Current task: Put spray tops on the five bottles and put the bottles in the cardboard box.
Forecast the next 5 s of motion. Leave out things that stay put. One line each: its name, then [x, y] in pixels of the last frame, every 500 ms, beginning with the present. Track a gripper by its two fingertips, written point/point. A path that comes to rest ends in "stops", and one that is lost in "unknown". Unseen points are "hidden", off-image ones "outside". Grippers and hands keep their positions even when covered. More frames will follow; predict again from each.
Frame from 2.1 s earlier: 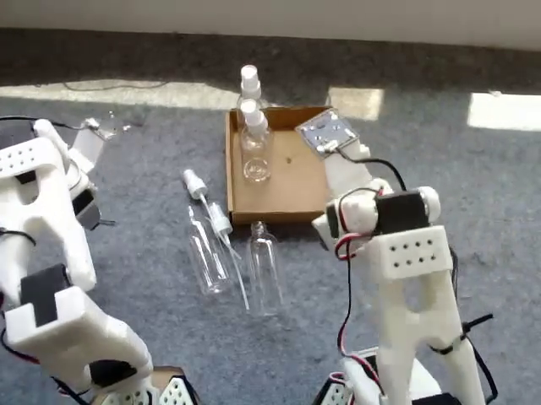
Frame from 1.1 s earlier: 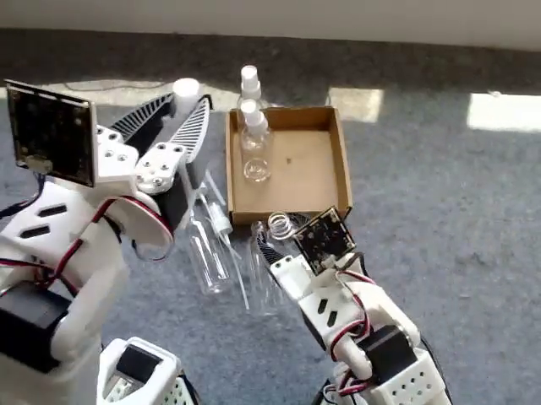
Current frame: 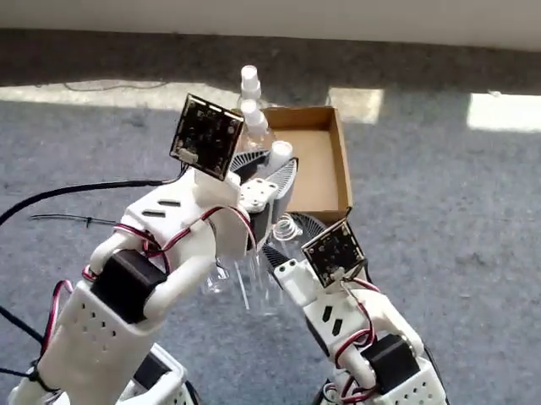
clear plastic bottle: [286, 248] [292, 246] [292, 246] [293, 246] [293, 246] [296, 237] [291, 200] [275, 165] [267, 162] [259, 158] [256, 160]
white spray top: [280, 167] [292, 208] [292, 211] [292, 210] [290, 210] [292, 202] [286, 165] [269, 128] [263, 126] [257, 124] [255, 127]
left gripper: [269, 152]/[297, 159] [284, 170]/[314, 185] [259, 165]/[288, 177] [258, 164]/[288, 177] [254, 162]/[284, 175] [197, 167]/[228, 174] [112, 199]/[143, 200] [103, 240]/[129, 240] stops
right gripper: [261, 235]/[295, 213] [268, 232]/[307, 208] [268, 232]/[306, 207] [268, 229]/[305, 206] [269, 226]/[303, 206] [270, 214]/[306, 196] [262, 176]/[300, 159] [245, 140]/[283, 124] [239, 136]/[276, 123] [233, 133]/[270, 122] [232, 135]/[267, 125]

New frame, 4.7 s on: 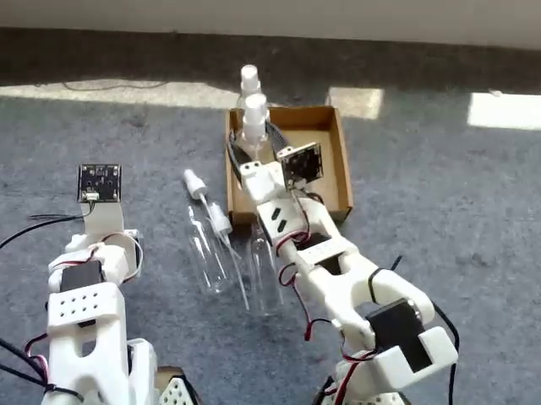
clear plastic bottle: [255, 157] [256, 162] [257, 166] [255, 177] stops
white spray top: [254, 123] [255, 129] [256, 135] [254, 146] [254, 146] [254, 147] [257, 146] stops
right gripper: [231, 132]/[267, 121] [232, 138]/[267, 127] [233, 144]/[268, 132] [232, 154]/[265, 143] [233, 155]/[265, 144] [234, 155]/[266, 145] [235, 154]/[268, 143] stops

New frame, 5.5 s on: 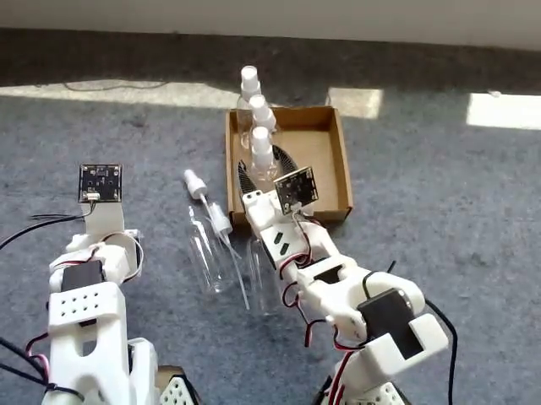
white spray top: [262, 152] [254, 156] [263, 163] stops
clear plastic bottle: [265, 270] [265, 270] [265, 270] [265, 270] [265, 270] [265, 270] [265, 270] hidden hidden hidden [429, 247]
right gripper: [240, 160]/[273, 145] [232, 164]/[265, 148] [233, 163]/[276, 145] [233, 163]/[280, 144] [233, 170]/[282, 146] [236, 194]/[287, 165] [252, 267]/[295, 242] [262, 283]/[297, 264] [316, 274]/[351, 262] [371, 265]/[405, 261] [415, 258]/[448, 260]

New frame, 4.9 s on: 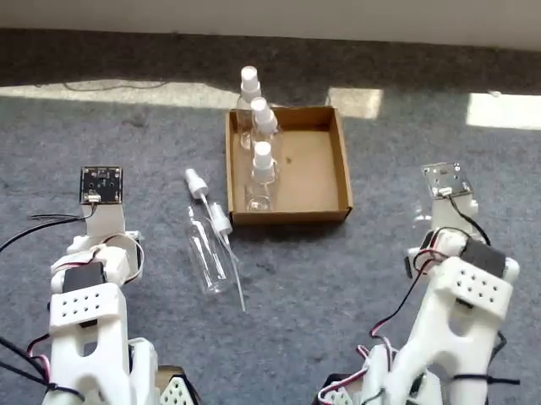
clear plastic bottle: [429, 246] [433, 251] hidden hidden hidden hidden hidden hidden hidden hidden [436, 184]
white spray top: [201, 193] [201, 193] [201, 193] [201, 193] [201, 193] [201, 193] [201, 193] [202, 194] [190, 183] [143, 142] [71, 84]
clear plastic bottle: [207, 252] [207, 252] [207, 252] [207, 252] [207, 252] [207, 252] [206, 252] [205, 252] [200, 255] [195, 257] [206, 251]
left gripper: [105, 244]/[131, 244] [105, 244]/[131, 244] [106, 245]/[132, 245] [106, 246]/[132, 246] [106, 242]/[133, 242] [115, 221]/[145, 220] [150, 197]/[178, 192] [175, 183]/[199, 176] [172, 172]/[191, 166] [122, 120]/[144, 113] [34, 30]/[64, 19]
right gripper: [414, 258]/[448, 260] [418, 258]/[450, 262] [424, 236]/[456, 241] [428, 226]/[459, 232] [426, 236]/[458, 241] [422, 240]/[458, 244] [422, 241]/[458, 245] [422, 241]/[458, 246] [422, 242]/[458, 246] [420, 224]/[458, 228] [414, 179]/[458, 181]

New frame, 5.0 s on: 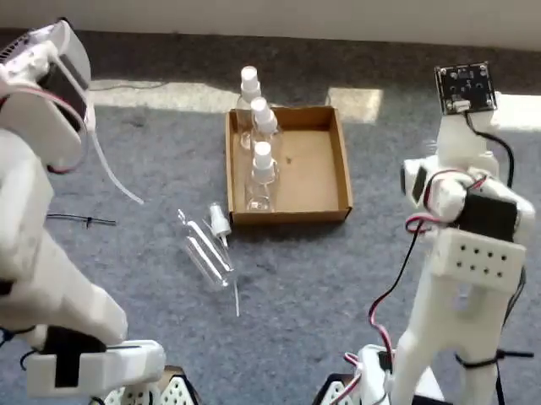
clear plastic bottle: [436, 184] [343, 205] [311, 223] [307, 227] [308, 227] [311, 222] [324, 210] [338, 196] [343, 195] [344, 196] [342, 201]
white spray top: [71, 84] [209, 89] [315, 75] [339, 87] [347, 106] [357, 123] [340, 144] [343, 146] [349, 145] [349, 145] [343, 152]
left gripper: [34, 30]/[64, 19] [197, 29]/[235, 31] [321, 16]/[356, 25] [349, 39]/[380, 51] [358, 68]/[387, 84] [370, 89]/[398, 107] [360, 85]/[400, 105] [298, 50]/[331, 69] [311, 75]/[338, 90] [315, 87]/[340, 100] [151, 117]/[186, 121]
right gripper: [414, 179]/[458, 181] [318, 192]/[365, 179] [286, 212]/[329, 194] [282, 216]/[324, 197] [282, 215]/[325, 196] [282, 213]/[335, 192] [298, 201]/[348, 181] [313, 177]/[361, 164] [318, 172]/[366, 161] [319, 172]/[367, 161] [316, 179]/[361, 168]

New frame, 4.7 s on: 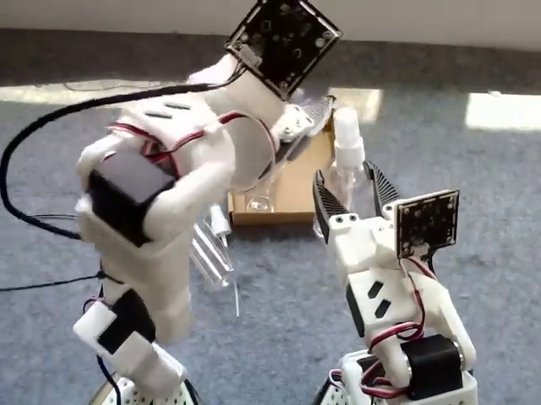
clear plastic bottle: [343, 196] [341, 204] [351, 176] [362, 148] [344, 109] [332, 90] [330, 99] [328, 103] [326, 108] [325, 112] [325, 116]
white spray top: [348, 144] [339, 158] [354, 128] [369, 99] [353, 63] [342, 46] [339, 57] [335, 61] [332, 66] [328, 71] [331, 79]
left gripper: [308, 84]/[333, 97] [46, 139]/[88, 138] [77, 197]/[111, 199] [108, 256]/[134, 261] stops
right gripper: [319, 171]/[367, 161] [314, 185]/[358, 173] [328, 155]/[372, 147] [341, 125]/[387, 121] [325, 85]/[368, 84] [314, 65]/[355, 65] [312, 76]/[352, 77] [310, 81]/[349, 80] [308, 85]/[347, 84] [306, 90]/[345, 88] [307, 94]/[349, 90]

